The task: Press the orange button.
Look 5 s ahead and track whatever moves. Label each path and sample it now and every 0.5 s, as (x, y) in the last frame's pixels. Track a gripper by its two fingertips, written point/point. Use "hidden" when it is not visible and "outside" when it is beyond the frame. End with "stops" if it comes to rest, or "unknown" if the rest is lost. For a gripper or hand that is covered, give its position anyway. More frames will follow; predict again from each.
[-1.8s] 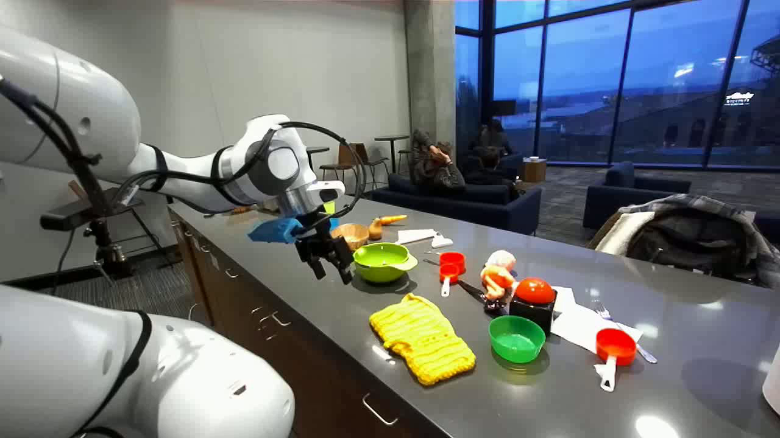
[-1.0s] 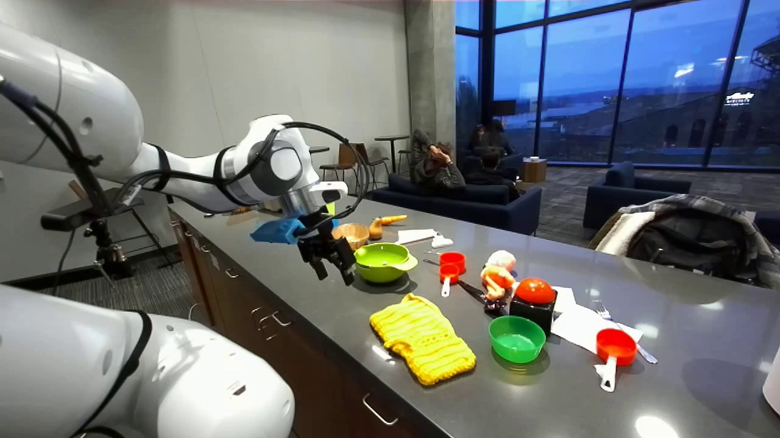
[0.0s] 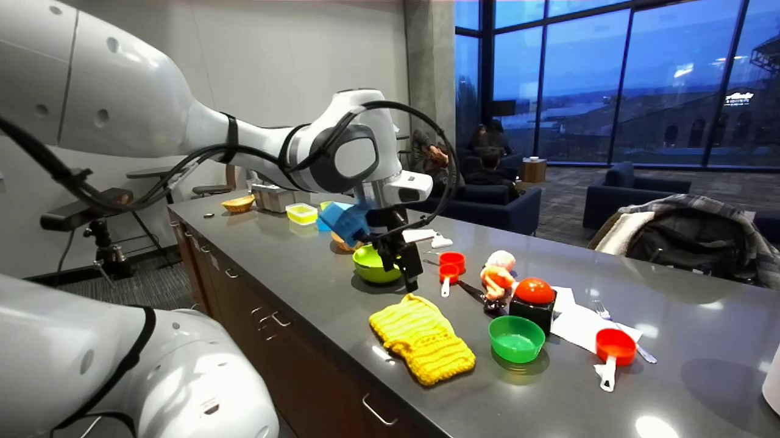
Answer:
gripper: (413, 290)/(391, 271) (413, 290)/(391, 271) (423, 298)/(399, 279) (447, 283)/(421, 267) (466, 275)/(440, 260) (466, 275)/(440, 259) (476, 287)/(449, 272) (502, 285)/(473, 273) (514, 274)/(485, 263) (528, 265)/(498, 255) (537, 259)/(514, 252)

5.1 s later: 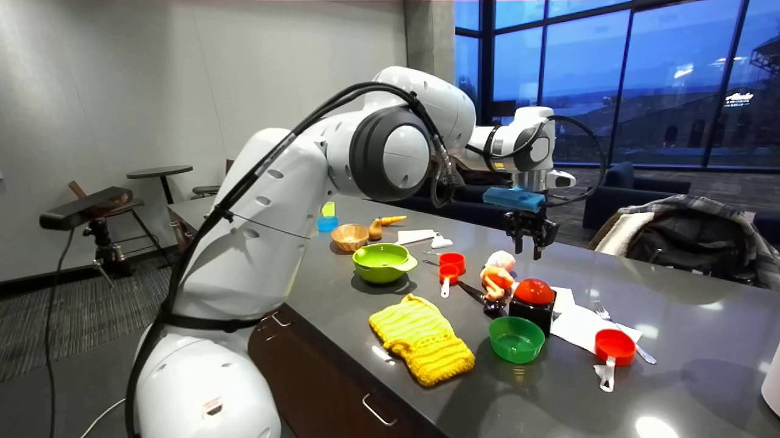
gripper: (537, 258)/(519, 252) (537, 255)/(537, 255) (539, 266)/(538, 265) (537, 278)/(537, 278) stops

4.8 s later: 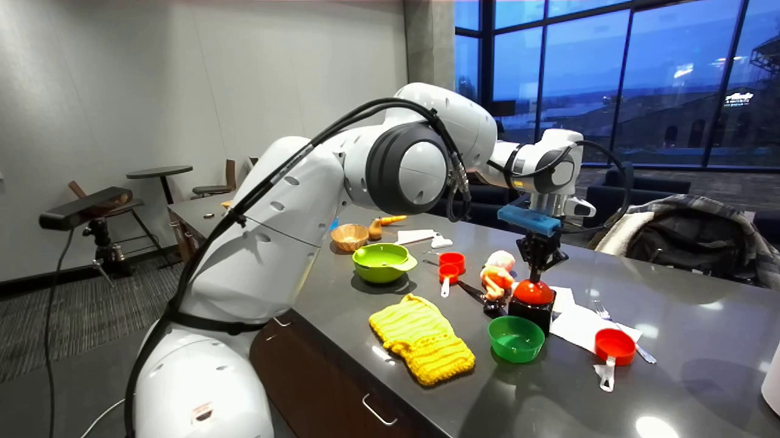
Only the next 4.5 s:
gripper: (535, 282)/(534, 281) (535, 281)/(535, 281) (538, 277)/(537, 277) (547, 255)/(547, 255) (550, 233)/(549, 233) (553, 228)/(546, 225) (562, 228)/(538, 221) (563, 223)/(531, 214) (535, 209)/(505, 200) (491, 209)/(462, 203)

